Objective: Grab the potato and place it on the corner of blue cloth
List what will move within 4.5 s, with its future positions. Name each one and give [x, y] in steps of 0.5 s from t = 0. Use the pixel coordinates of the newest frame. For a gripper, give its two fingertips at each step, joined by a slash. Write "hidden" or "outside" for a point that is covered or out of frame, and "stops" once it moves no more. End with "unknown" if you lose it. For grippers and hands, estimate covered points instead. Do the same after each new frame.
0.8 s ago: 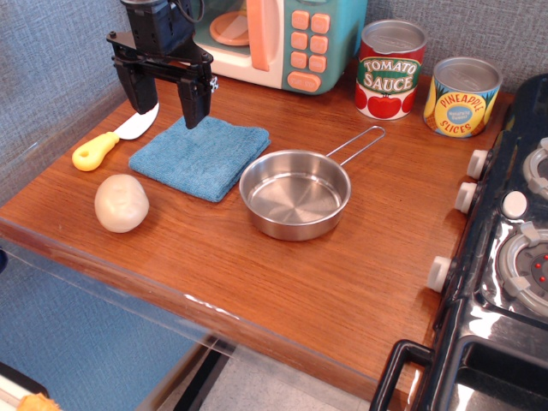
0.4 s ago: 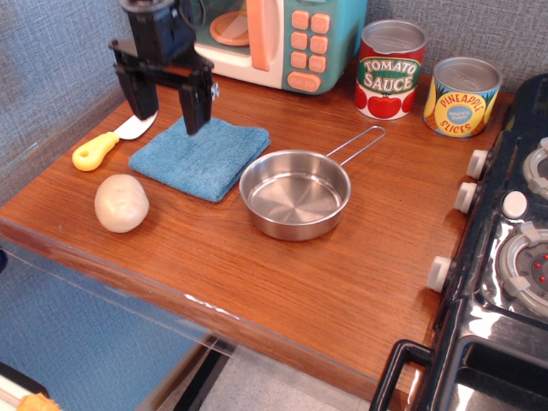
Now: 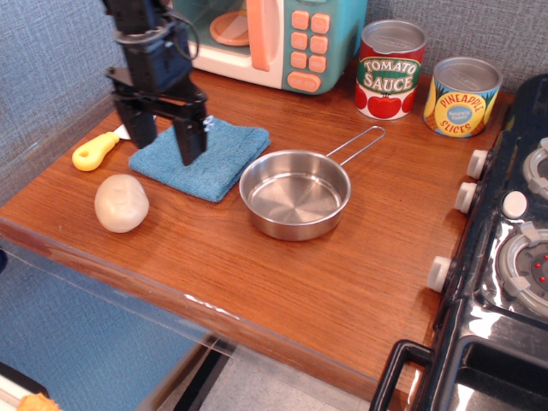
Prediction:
beige potato: [122, 203] [122, 203] [122, 203] [120, 203] [117, 202] [116, 201] [121, 190] [127, 176] [129, 170] [129, 170]
black robot gripper: [143, 146]/[190, 164] [114, 174]/[167, 187] [84, 202]/[144, 211] [75, 219]/[137, 225] [79, 227]/[140, 233] [83, 233]/[144, 238] [91, 224]/[146, 227] [103, 216]/[141, 219] [109, 220]/[138, 223] [112, 203]/[166, 214]

